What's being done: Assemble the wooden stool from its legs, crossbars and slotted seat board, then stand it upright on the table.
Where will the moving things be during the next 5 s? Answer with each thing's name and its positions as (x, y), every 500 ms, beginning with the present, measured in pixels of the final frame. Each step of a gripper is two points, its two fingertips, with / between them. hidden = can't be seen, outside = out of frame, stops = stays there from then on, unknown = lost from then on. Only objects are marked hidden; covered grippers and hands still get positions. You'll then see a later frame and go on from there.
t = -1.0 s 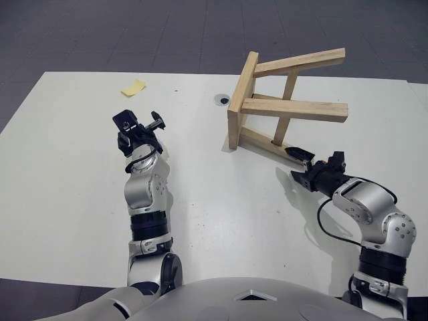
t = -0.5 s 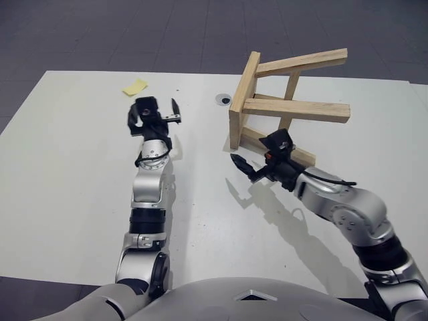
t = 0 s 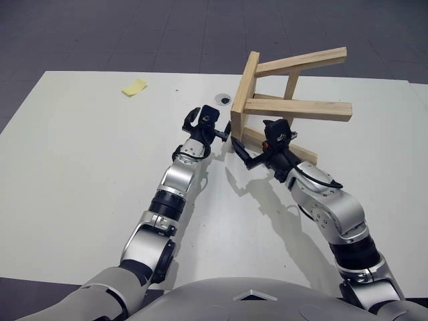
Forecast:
wooden stool: (284, 103) (294, 101) (295, 101) (290, 96) (281, 87) (275, 75) (290, 76) (298, 82) stops
left gripper: (199, 108)/(231, 121) (204, 94)/(241, 106) (150, 97)/(190, 91) (128, 99)/(169, 87) (127, 101)/(168, 90) (122, 106)/(161, 93) (122, 110)/(159, 96) (128, 104)/(167, 93) (126, 88)/(168, 80) (108, 66)/(154, 60) (91, 43)/(141, 39)
right gripper: (231, 137)/(263, 120) (239, 140)/(272, 127) (237, 134)/(270, 125) (241, 125)/(269, 121) (248, 115)/(268, 116) (261, 85)/(273, 91) (299, 67)/(299, 81) (319, 71)/(307, 96) (329, 68)/(320, 98) (354, 52)/(369, 74) (379, 37)/(418, 50)

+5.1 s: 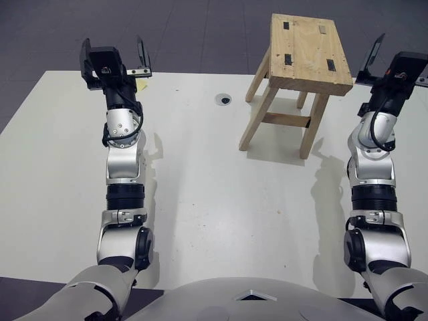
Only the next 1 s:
left gripper: (88, 38)/(138, 35) (88, 45)/(137, 41) (88, 51)/(136, 46)
right gripper: (385, 33)/(427, 45) (388, 40)/(427, 54) (392, 47)/(427, 63)

